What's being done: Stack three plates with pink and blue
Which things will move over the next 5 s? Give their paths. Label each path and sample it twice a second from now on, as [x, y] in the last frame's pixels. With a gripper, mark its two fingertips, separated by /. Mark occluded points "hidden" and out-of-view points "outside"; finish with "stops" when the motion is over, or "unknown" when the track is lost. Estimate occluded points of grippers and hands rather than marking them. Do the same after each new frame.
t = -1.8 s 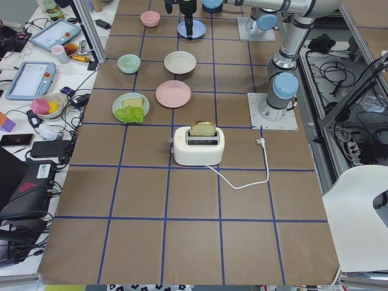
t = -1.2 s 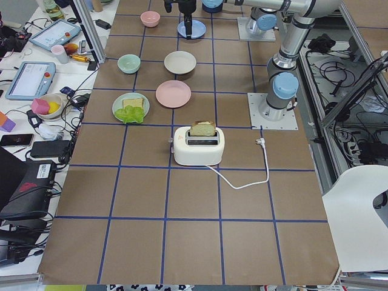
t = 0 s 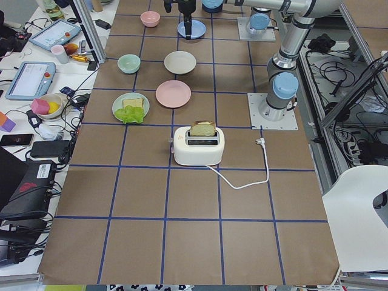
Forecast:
pink plate: [173, 94] [173, 94] [173, 94] [173, 94] [173, 94] [173, 94] [173, 94] [173, 94] [173, 94] [174, 86] [174, 76]
blue plate: [192, 29] [192, 29] [192, 29] [192, 29] [192, 29] [190, 27] [187, 24] [185, 21] stops
robot's left gripper: [189, 40]/[188, 28] [189, 40]/[188, 28] [189, 40]/[188, 28] [189, 40]/[188, 28] [189, 40]/[188, 28] [189, 41]/[188, 28] [183, 55]/[183, 43] [180, 81]/[179, 70] [181, 85]/[182, 77] [180, 84]/[180, 83] [177, 77]/[177, 77]
robot's right gripper: [186, 3]/outside [189, 17]/[191, 11] [192, 22]/[194, 18] [194, 23]/[195, 21] [194, 24]/[195, 23] [194, 23]/[194, 23] [190, 18]/[190, 18] [188, 14]/[188, 14] stops

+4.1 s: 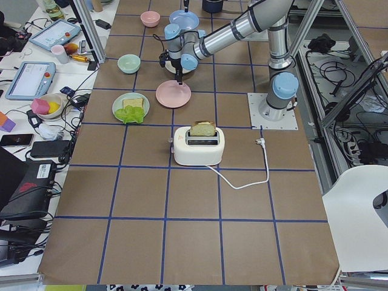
pink plate: [173, 94] [174, 83] [174, 73] [177, 63] [180, 59] stops
blue plate: [184, 21] [184, 20] [184, 20] [184, 20] [184, 19] [183, 19] [182, 23] [179, 31] [178, 42] [178, 52] [179, 57]
robot's left gripper: [181, 86]/[182, 79] [179, 84]/[179, 83] [176, 70]/[176, 70] [180, 49]/[180, 49] [183, 48]/[183, 48] [180, 49]/[180, 45] [176, 42]/[176, 32] [183, 36]/[183, 25] [191, 38]/[189, 27] [191, 42]/[190, 30] [191, 42]/[190, 30]
robot's right gripper: [187, 14]/[187, 14] [187, 14]/[187, 14] [187, 14]/[187, 13] [186, 12]/[186, 12] [186, 12]/[186, 12] [186, 12]/[186, 12] [185, 15]/[186, 14] [184, 23]/[184, 23] [183, 34]/[183, 34] [185, 43]/[185, 42] [186, 46]/[187, 46]

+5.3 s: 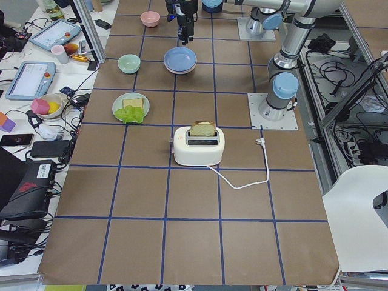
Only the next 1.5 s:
robot's right gripper: [185, 46]/[187, 45] [176, 32]/[179, 26] [176, 6]/outside outside

